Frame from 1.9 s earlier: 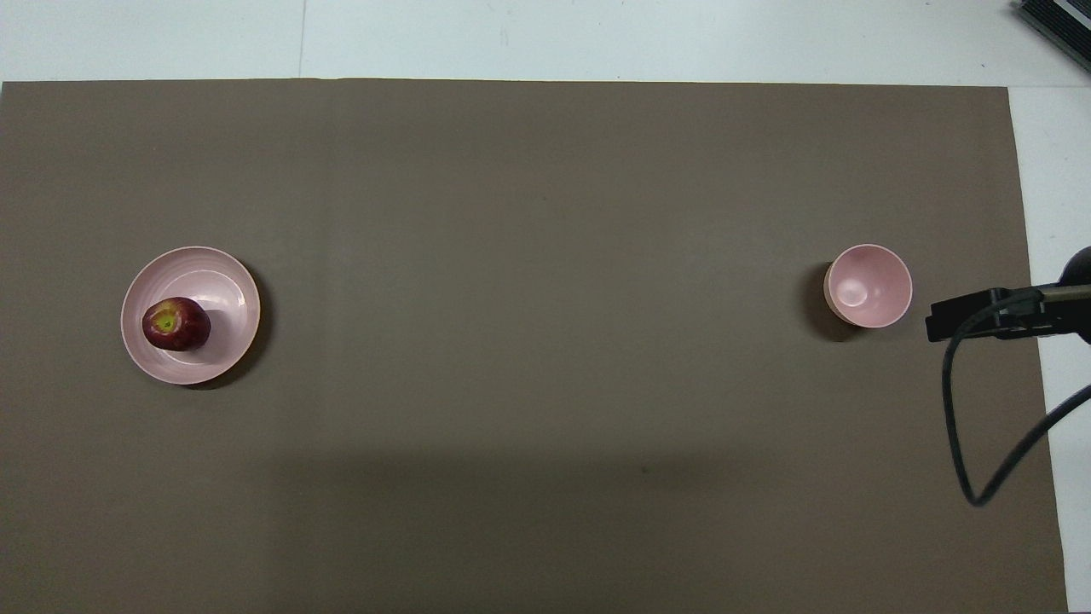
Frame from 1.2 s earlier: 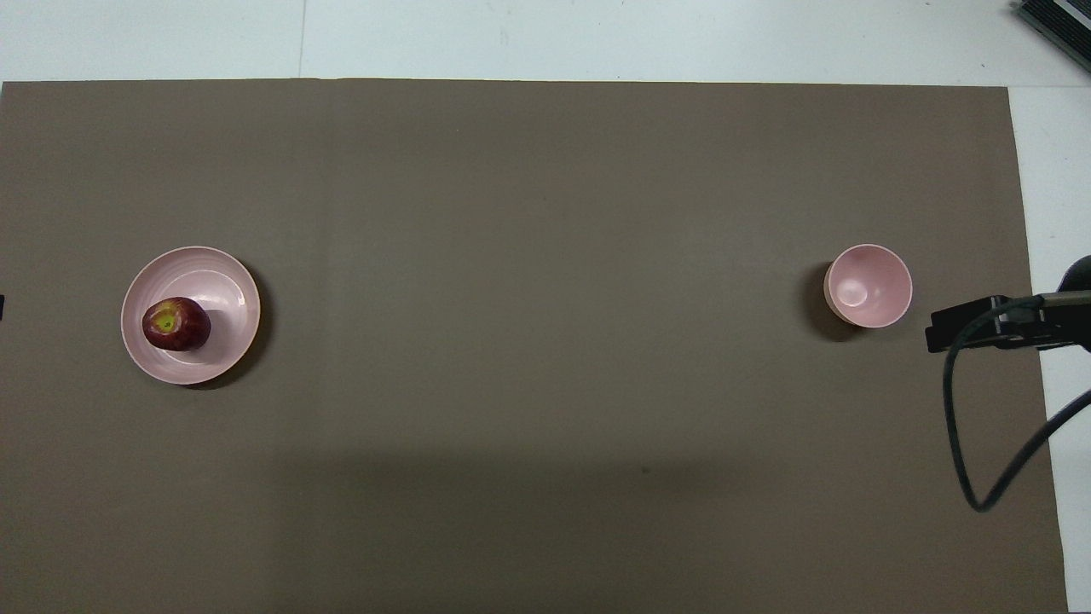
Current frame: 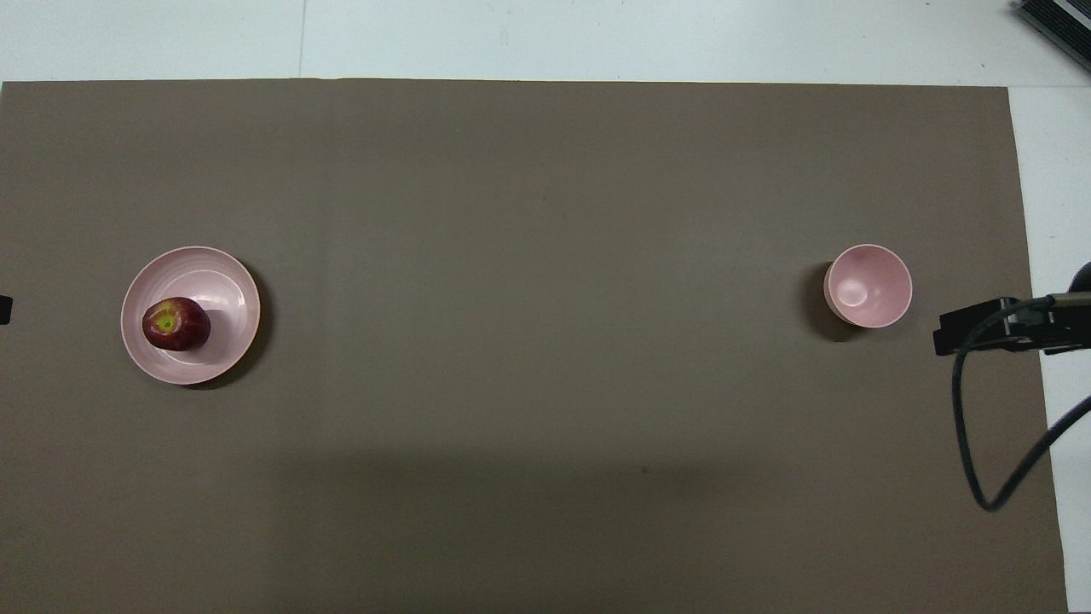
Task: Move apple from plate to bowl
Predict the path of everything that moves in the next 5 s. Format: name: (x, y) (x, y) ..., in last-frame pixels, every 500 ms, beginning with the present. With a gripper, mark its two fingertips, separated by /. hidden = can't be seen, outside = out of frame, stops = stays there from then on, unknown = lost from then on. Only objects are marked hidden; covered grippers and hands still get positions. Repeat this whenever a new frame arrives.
red apple: (176, 324) (176, 324) (176, 324) (176, 324) (176, 324) (176, 324) (176, 324) (172, 307) (203, 275) (327, 276) (411, 289)
robot's left gripper: outside (39, 318)/outside (66, 336)/outside (117, 346)/(43, 329) (170, 328)/(101, 313) (196, 321)/(131, 311) (193, 322)/(141, 315) (189, 307)/(135, 299) (221, 276)/(166, 266) (342, 269)/(292, 268) (427, 281)/(379, 286)
robot's right gripper: (1046, 343)/(944, 343) (1043, 345)/(942, 346) (1013, 359)/(916, 349) (943, 400)/(857, 361) (858, 419)/(779, 362) (786, 420)/(721, 349) (696, 406)/(644, 329) (643, 398)/(605, 316) (612, 397)/(582, 314) (588, 384)/(567, 301) (542, 350)/(537, 272)

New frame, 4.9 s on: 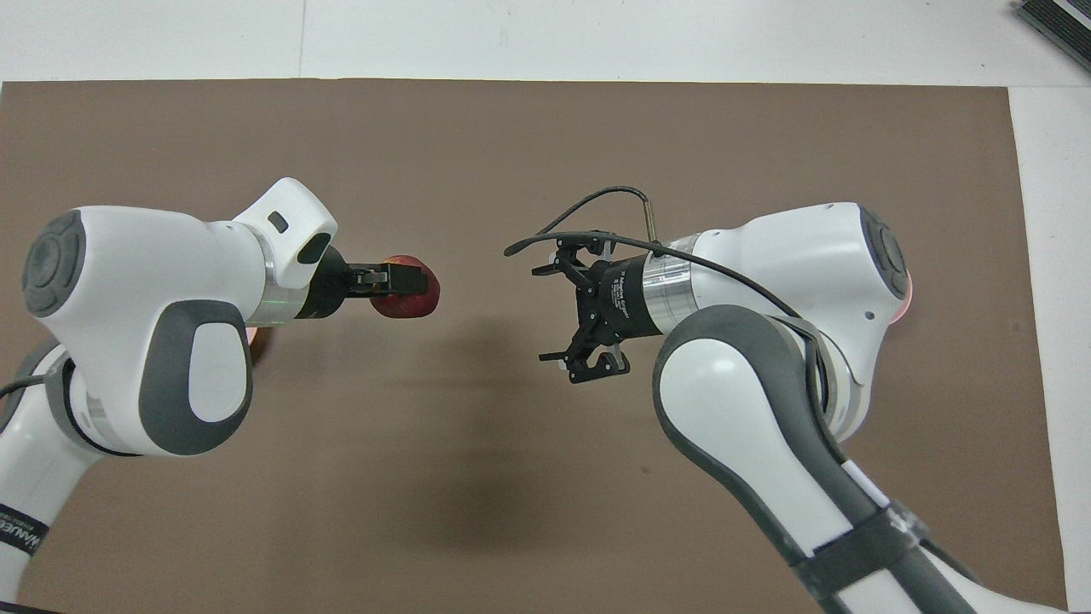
red apple: (404, 288) (452, 295) (474, 294) (499, 298) (504, 300) (505, 300) (501, 302) (520, 299) (553, 292) (625, 286) (718, 276)
robot's left gripper: (419, 280)/(371, 284) (463, 285)/(418, 294) (482, 278)/(440, 293) (507, 283)/(464, 297) (514, 286)/(471, 300) (514, 286)/(471, 299) (482, 272)/(424, 282) (384, 261)/(320, 262) (274, 240)/(198, 234) (165, 239)/(74, 224) (112, 256)/(10, 239)
robot's right gripper: (546, 353)/(538, 276) (542, 332)/(539, 255) (536, 333)/(533, 258) (511, 337)/(510, 263) (504, 329)/(503, 269) (503, 329)/(503, 269) (502, 330)/(502, 271) (520, 325)/(516, 266) (563, 315)/(551, 259) (643, 303)/(620, 252) (746, 284)/(710, 242)

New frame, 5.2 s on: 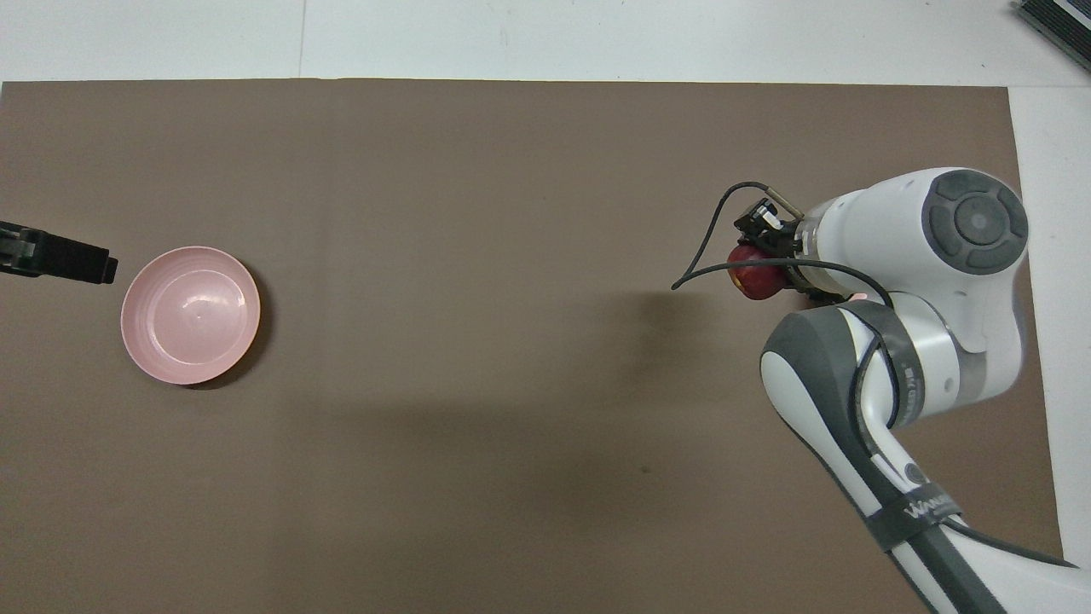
red apple: (759, 271) (871, 278) (883, 307) (873, 297) (861, 278) stops
robot's right gripper: (789, 276)/(750, 237) (907, 280)/(862, 246) (913, 314)/(872, 283) (901, 305)/(861, 274) (915, 292)/(865, 253) (921, 285)/(866, 244) (941, 280)/(875, 249) (987, 285)/(906, 267) (1023, 326)/(929, 318) (1045, 343)/(948, 334) (1069, 343)/(968, 334)

